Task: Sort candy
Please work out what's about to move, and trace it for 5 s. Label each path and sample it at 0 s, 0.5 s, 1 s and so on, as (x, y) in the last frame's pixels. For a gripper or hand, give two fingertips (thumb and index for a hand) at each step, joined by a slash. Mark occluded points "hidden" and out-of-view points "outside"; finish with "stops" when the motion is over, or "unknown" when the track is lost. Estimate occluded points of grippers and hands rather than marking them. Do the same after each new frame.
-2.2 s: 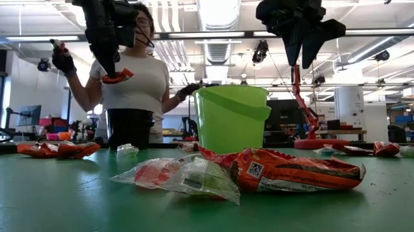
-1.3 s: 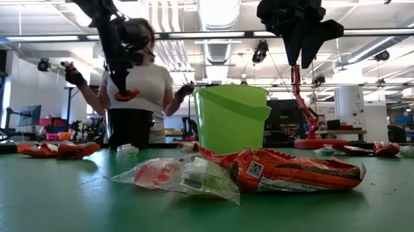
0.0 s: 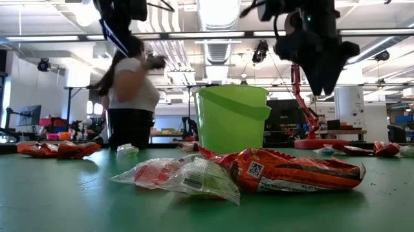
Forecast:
hand on the left: (161, 59)/(166, 59) (169, 90)/(171, 90) (176, 102)/(178, 100) outside outside outside outside outside outside outside outside
robot's left gripper: (131, 57)/(131, 53) (133, 66)/(134, 65) (141, 70)/(143, 71) (140, 66)/(144, 67) (140, 60)/(145, 60) (142, 64)/(146, 64) (129, 75)/(132, 75) (131, 85)/(133, 84) (140, 79)/(142, 79) stops
robot's right gripper: (320, 94)/(330, 93) (304, 102)/(316, 101) (301, 103)/(314, 103) (258, 101)/(266, 102) (264, 103)/(270, 105) (292, 106)/(303, 108) (313, 108)/(325, 107) (323, 124)/(336, 122) (341, 138)/(356, 136) (349, 156)/(364, 154) (354, 161)/(357, 161)

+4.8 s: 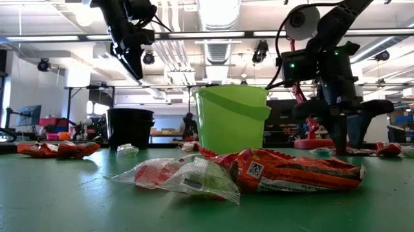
dark red wrapped candy: (354, 151) (349, 150) (339, 128) (303, 100) (249, 69) (204, 45) (189, 39) (186, 40) (186, 40) (186, 39) (185, 37)
robot's left gripper: (139, 79)/(141, 78) (139, 79)/(141, 78) (139, 79)/(141, 78) (128, 72)/(129, 71) (145, 55)/(145, 50) (154, 52)/(154, 47) (166, 29)/(166, 18) (173, 30)/(175, 17) (184, 45)/(187, 32) (186, 41)/(187, 37) (187, 38)/(187, 38)
robot's right gripper: (352, 159)/(362, 158) (352, 159)/(352, 159) (341, 126)/(341, 126) (305, 88)/(305, 88) (243, 59)/(243, 59) (201, 40)/(201, 40) (189, 37)/(189, 37) stops

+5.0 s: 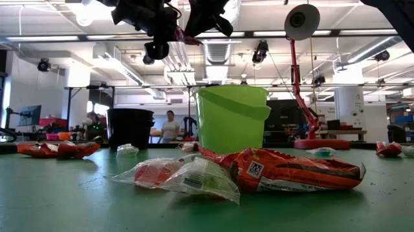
dark red wrapped candy: (185, 37) (178, 33) (139, 27) hidden hidden hidden hidden hidden hidden hidden hidden
hand on the left: outside outside outside outside outside outside outside (96, 137)/(92, 140) (67, 138)/(63, 141) outside outside
robot's left gripper: (187, 38)/(187, 38) (182, 35)/(182, 34) (142, 26)/(142, 26) outside outside outside outside (95, 7)/(95, 1) (96, 4)/outside stops
robot's right gripper: (187, 35)/(188, 37) (190, 27)/(197, 34) (208, 21)/(214, 28) (213, 27)/(220, 33) (226, 32)/(232, 38) (232, 34)/(238, 40) (244, 30)/(249, 36) (252, 39)/(257, 43) (270, 42)/(278, 49) (247, 37)/(257, 48) (259, 45)/(270, 58)

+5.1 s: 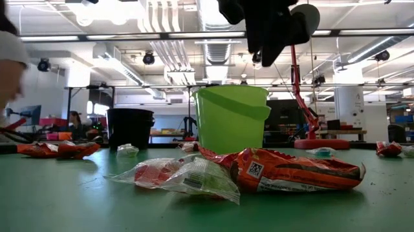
red candy packet with serrated edges: (243, 161) (243, 161) (243, 161) (243, 161) (240, 160) (238, 140) (235, 92) (232, 43) (212, 3) hidden hidden
robot's left gripper: (97, 1)/outside outside outside outside outside outside outside outside outside outside outside
robot's right gripper: (259, 52)/(269, 64) (250, 73)/(266, 90) (242, 80)/(261, 101) (243, 115)/(265, 133) (261, 180)/(281, 187) (268, 191)/(269, 191) (268, 111)/(268, 111) (241, 44)/(241, 44) outside outside outside

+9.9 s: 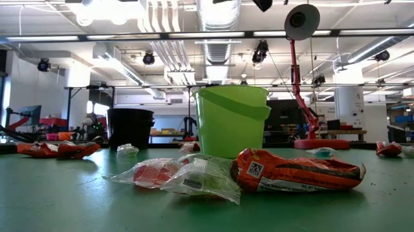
robot's left gripper: outside (108, 19)/(110, 14) (124, 39)/(129, 39) (136, 40)/(142, 40) (135, 39)/(141, 39) (135, 41)/(141, 41) (141, 42)/(146, 41) stops
robot's right gripper: outside/(213, 4) (210, 34)/(217, 40) (195, 66)/(201, 71) (183, 93)/(189, 97) (182, 109)/(188, 112) (180, 113)/(186, 117) (187, 127)/(194, 129) (192, 131)/(199, 133) (193, 137)/(200, 139) (194, 149)/(201, 151) (198, 148)/(198, 148)

